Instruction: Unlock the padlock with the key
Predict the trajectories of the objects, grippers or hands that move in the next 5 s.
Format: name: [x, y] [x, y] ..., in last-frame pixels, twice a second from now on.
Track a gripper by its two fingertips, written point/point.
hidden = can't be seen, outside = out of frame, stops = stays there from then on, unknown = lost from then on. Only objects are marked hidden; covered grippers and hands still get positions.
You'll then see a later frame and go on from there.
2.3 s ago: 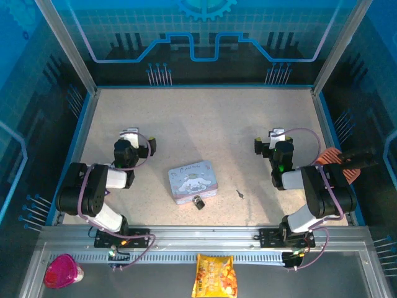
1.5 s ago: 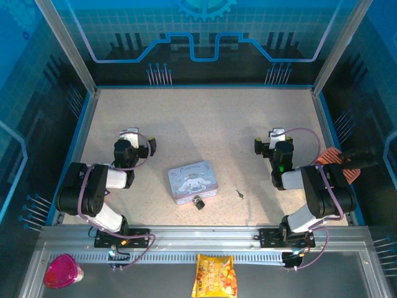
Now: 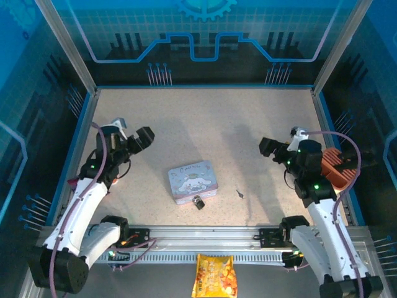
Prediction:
small metal key: [239, 194] [239, 194] hidden hidden hidden hidden [238, 184] [232, 172] [227, 170] [226, 169] [225, 167]
robot's left gripper: [133, 142]/[150, 132] [163, 167]/[182, 163] [168, 179]/[188, 175] [170, 178]/[190, 174] [171, 178]/[191, 174] [172, 177]/[192, 173] [176, 173]/[195, 169] [195, 167]/[214, 165] [215, 163]/[227, 163] [221, 162]/[225, 162] [225, 160]/[225, 160]
robot's right gripper: [264, 138]/[284, 143] [239, 171]/[258, 173] [239, 192]/[252, 193] [240, 196]/[249, 196] [241, 197]/[247, 197] [243, 197]/[246, 197] [242, 192]/[242, 192] [233, 176]/[234, 176] [227, 173]/[227, 173] [225, 174]/[225, 174] [223, 172]/[232, 172]

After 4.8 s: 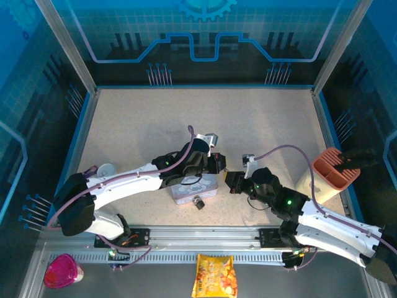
small metal key: [225, 169] [226, 164] [226, 159] [226, 160] [226, 160] [226, 162] [227, 163] [230, 167] [238, 173] stops
robot's left gripper: [225, 161]/[225, 161] [224, 151]/[224, 151] [228, 150]/[228, 150] [227, 156]/[228, 156] [228, 154]/[228, 154] [229, 154]/[229, 154] [229, 155]/[229, 155] [200, 151]/[211, 153] [180, 186]/[196, 188] [182, 204]/[198, 204] [190, 200]/[205, 200]
robot's right gripper: [225, 173]/[225, 173] [229, 169]/[238, 167] [227, 170]/[233, 165] [228, 164]/[230, 160] [227, 165]/[228, 163] [227, 166]/[227, 164] [227, 165]/[227, 165] [231, 167]/[231, 167] [241, 177]/[242, 177] stops

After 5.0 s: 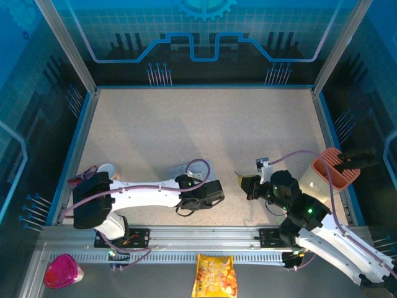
small metal key: [238, 175] [238, 178] [238, 178] [234, 178] [233, 179] [234, 179] [234, 179] [234, 179] [235, 181] [232, 184] [228, 188]
blue and pink cartoon tin box: [193, 183] [195, 165] [197, 150] stops
robot's left gripper: [190, 200]/[205, 200] [195, 181]/[208, 181] [199, 165]/[212, 166] [188, 176]/[201, 179] [193, 170]/[204, 172] [193, 167]/[205, 168] [195, 167]/[202, 167] [196, 166]/[200, 166] [197, 166]/[200, 166] stops
robot's right gripper: [240, 178]/[240, 178] [240, 180]/[240, 180] [239, 181]/[239, 181] [236, 181]/[236, 181] [235, 181]/[236, 181] [236, 182]/[236, 182] [236, 182]/[236, 182] [236, 182]/[236, 182] [237, 183]/[237, 183] [233, 187]/[233, 187] [229, 190]/[229, 191]

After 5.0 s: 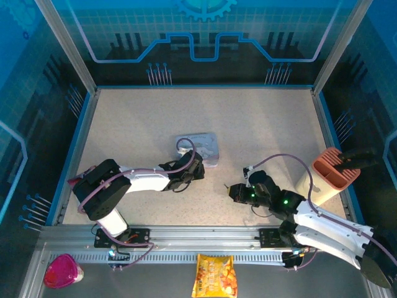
small metal key: [228, 188] [222, 187] [218, 184] [213, 183] [215, 178] [214, 177] [213, 176] stops
blue and pink cartoon tin box: [197, 151] [202, 149] [204, 148] [207, 147] [207, 147] [206, 148] stops
robot's left gripper: [199, 169]/[201, 168] [205, 167]/[207, 167] [208, 165]/[209, 165] [210, 162]/[211, 162] [210, 162]/[211, 161] [207, 159]/[208, 159] stops
robot's right gripper: [229, 190]/[229, 190] [225, 188]/[225, 188] [219, 187]/[220, 187] [214, 186]/[215, 186] [216, 180]/[216, 180] [214, 178]/[214, 178] [213, 177]/[213, 177] stops

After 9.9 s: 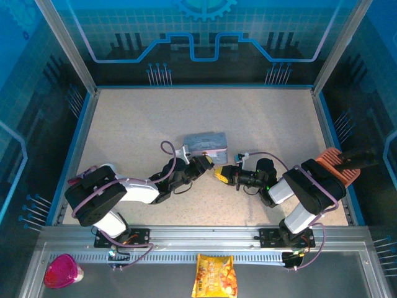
small metal key: [215, 169] [217, 171] [217, 171] [219, 172] [220, 173] [221, 173] [221, 172] [220, 170] [219, 173] [221, 180] [220, 181]
small dark padlock: [208, 159] [210, 161] [210, 161] [212, 162] [214, 162] [216, 163] [218, 164] [218, 167] [216, 172] [213, 177] [214, 177]
blue and pink cartoon tin box: [207, 149] [208, 151] [208, 151] [209, 152] [211, 152] [213, 153] [215, 154] [216, 155] stops
robot's left gripper: [211, 162]/[212, 161] [212, 164]/[213, 163] [212, 163]/[213, 163] [215, 163]/[216, 163] [216, 166]/[217, 165] [218, 166]/[219, 165] [219, 168]/[221, 167] [220, 172]/[223, 171] [215, 177]/[219, 175] [204, 183]/[211, 181] [206, 178]/[213, 177]
robot's right gripper: [216, 172]/[216, 172] [218, 173]/[218, 173] [218, 173]/[218, 173] [220, 172]/[220, 173] [220, 175]/[220, 175] [222, 175]/[222, 175] [221, 176]/[221, 176] [221, 173]/[221, 173] [219, 175]/[219, 175] [221, 183]/[221, 183] [219, 174]/[220, 174]

